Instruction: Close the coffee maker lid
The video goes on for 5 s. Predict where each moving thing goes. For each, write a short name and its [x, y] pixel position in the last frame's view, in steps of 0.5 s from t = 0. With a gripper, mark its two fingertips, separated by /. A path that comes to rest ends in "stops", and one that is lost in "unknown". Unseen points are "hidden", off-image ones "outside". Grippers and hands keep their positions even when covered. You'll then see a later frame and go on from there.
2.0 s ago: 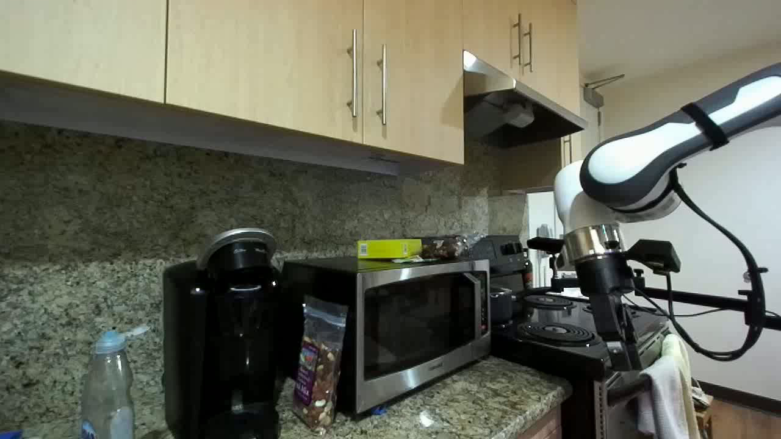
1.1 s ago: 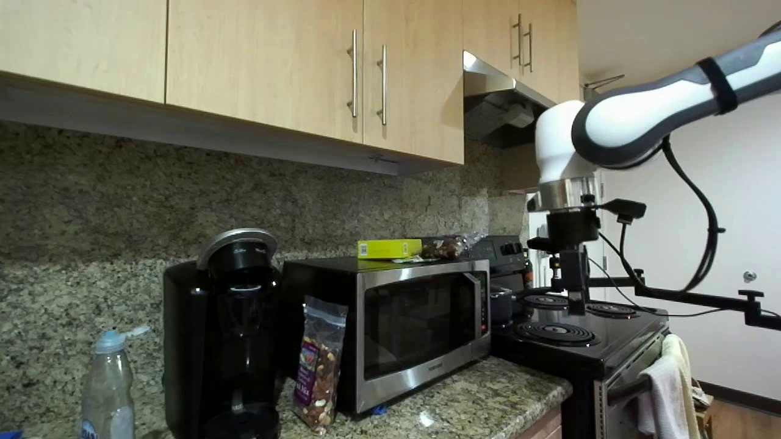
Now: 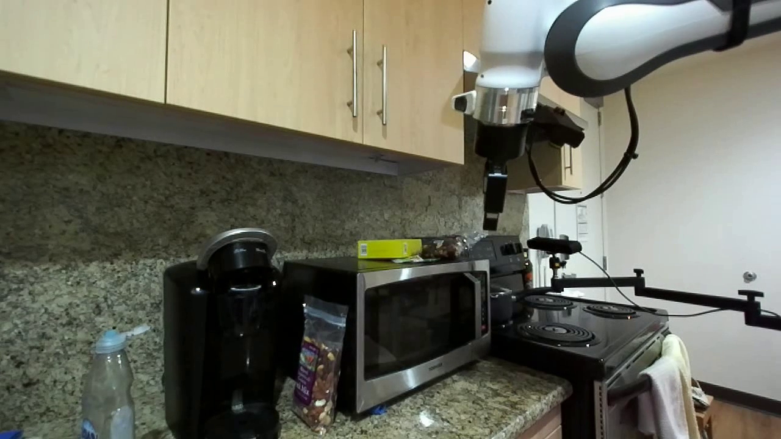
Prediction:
gripper: [490, 204]/[489, 228] [466, 188]/[465, 213] [388, 161]/[391, 186] [314, 159]/[324, 187] [300, 158]/[311, 186] [279, 164]/[289, 195] [249, 183]/[259, 215] [239, 188]/[250, 221] [230, 201]/[243, 234] [242, 209]/[258, 238] [237, 214]/[254, 243]

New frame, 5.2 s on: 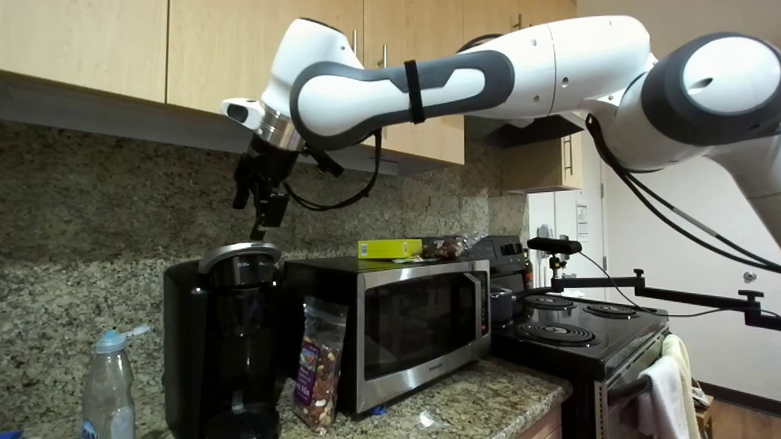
gripper: [240, 208]/[255, 237] [241, 192]/[256, 221] [253, 196]/[267, 225] [245, 206]/[259, 235] [229, 213]/[244, 243] [243, 231]/[259, 259] [245, 238]/[262, 265] [234, 240]/[252, 266] [240, 228]/[257, 254] [242, 234]/[259, 259] [245, 246]/[263, 270]

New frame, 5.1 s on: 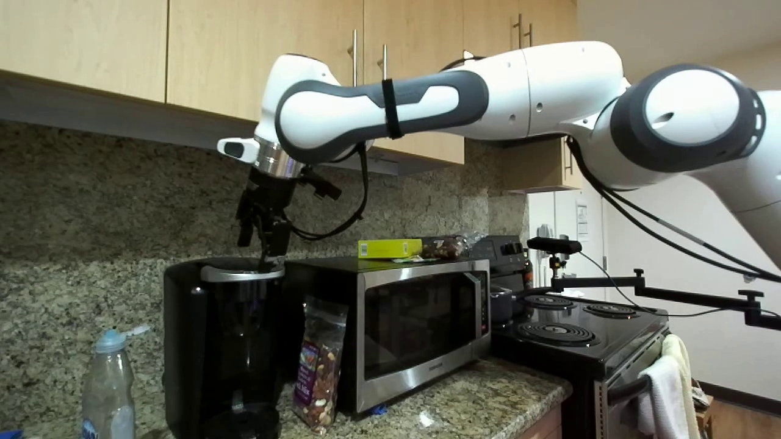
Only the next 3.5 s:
gripper: [245, 247]/[263, 271] [250, 257]/[268, 278] [252, 261]/[269, 281] [249, 242]/[267, 262] [257, 221]/[276, 240] [283, 216]/[307, 237] [306, 233]/[336, 259] [347, 221]/[382, 251]

